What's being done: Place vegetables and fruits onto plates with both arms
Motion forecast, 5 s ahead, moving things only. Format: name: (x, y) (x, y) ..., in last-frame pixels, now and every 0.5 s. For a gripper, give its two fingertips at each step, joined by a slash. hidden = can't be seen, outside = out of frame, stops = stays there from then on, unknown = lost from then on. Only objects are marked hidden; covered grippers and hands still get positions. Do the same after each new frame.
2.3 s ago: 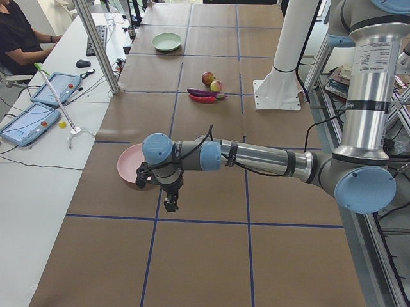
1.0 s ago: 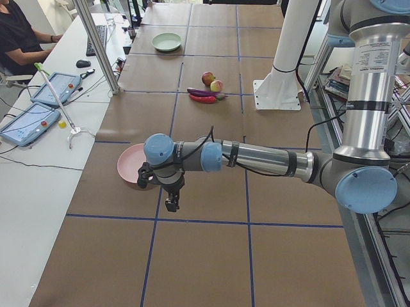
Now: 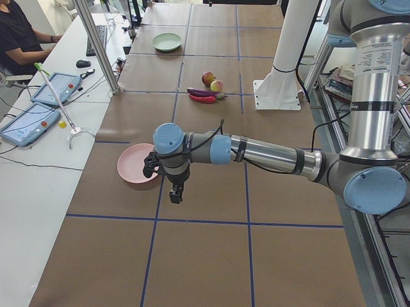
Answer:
red pomegranate: (208, 79) (208, 79) (208, 79) (208, 79) (208, 78) (208, 78) (207, 78) (205, 74) (190, 52) (176, 33) (171, 33)
robot's left gripper: (180, 200)/(186, 179) (179, 198)/(185, 177) (178, 196)/(185, 175) (179, 191)/(185, 171) (180, 185)/(187, 165) (186, 184)/(192, 164) (187, 182)/(193, 162) (188, 180)/(194, 159) (187, 177)/(193, 157) (190, 159)/(196, 140) (194, 118)/(197, 102)
robot's right gripper: (211, 8)/(209, 3) (209, 12)/(207, 7) (200, 30)/(200, 27) (204, 61)/(205, 56) (207, 77)/(208, 70) (204, 82)/(206, 74) (205, 82)/(207, 74) (205, 80)/(206, 72) (188, 57)/(191, 50) (172, 36)/(175, 28) (168, 35)/(170, 28)

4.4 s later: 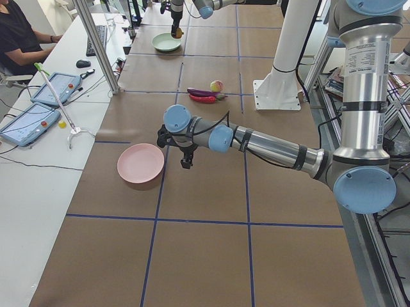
red pomegranate: (177, 33) (172, 33) (168, 34) (163, 35) stops
purple eggplant: (206, 93) (206, 93) (206, 93) (206, 93) (206, 93) (206, 92) (186, 99) (159, 109) (132, 119) (129, 133) (126, 147)
robot's left gripper: (190, 163)/(196, 144) (192, 123)/(196, 107) (202, 101)/(203, 89) (200, 98)/(202, 86) (199, 96)/(201, 86) (200, 97)/(201, 90) (189, 86)/(189, 81) (156, 93)/(156, 88) (125, 122)/(126, 117) (114, 158)/(115, 153) (114, 164)/(117, 154)
robot's right gripper: (174, 37)/(177, 30) (168, 35)/(170, 28) (168, 34)/(170, 27) (170, 34)/(172, 28) (171, 34)/(172, 28) (172, 34)/(173, 28) (177, 36)/(180, 32) (196, 56)/(200, 53) (212, 75)/(217, 71) (218, 82)/(223, 76) (219, 85)/(224, 78)

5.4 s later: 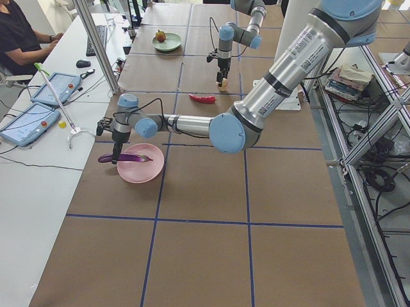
yellow-pink peach: (222, 84) (206, 70) (192, 57) (181, 48) (169, 40) stops
red chili pepper: (203, 99) (203, 99) (203, 99) (203, 99) (203, 99) (201, 97) (199, 94) (197, 92) (166, 119) (135, 149) (136, 153)
robot's left gripper: (114, 162)/(117, 151) (126, 140)/(128, 127) (167, 117)/(168, 105) (189, 107)/(191, 95) (194, 103)/(196, 92) (198, 102)/(199, 92) (201, 101)/(201, 99) (198, 95)/(198, 93) (160, 115)/(160, 113) (132, 154)/(132, 152) (128, 155)/(129, 144)
robot's right gripper: (220, 89)/(225, 82) (214, 83)/(219, 79) (184, 53)/(188, 49) (168, 38)/(172, 32) (166, 39)/(170, 33) (165, 39)/(169, 32) (165, 39)/(169, 32) (164, 37)/(168, 29) (165, 32)/(169, 26) (169, 32)/(173, 27) (174, 30)/(177, 26)

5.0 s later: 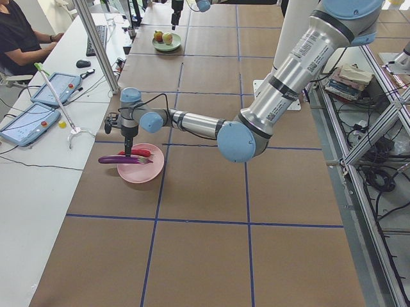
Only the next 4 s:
robot's left gripper: (128, 155)/(129, 145) (135, 160)/(138, 145) (123, 181)/(133, 163) (145, 190)/(154, 169) (161, 200)/(168, 178) (166, 202)/(173, 181) (168, 200)/(176, 180) (169, 195)/(179, 175) (170, 196)/(180, 176)
robot's right gripper: (174, 30)/(177, 26) (173, 18)/(177, 14) (183, 2)/outside outside (198, 5)/outside (200, 8)/(200, 2) stops

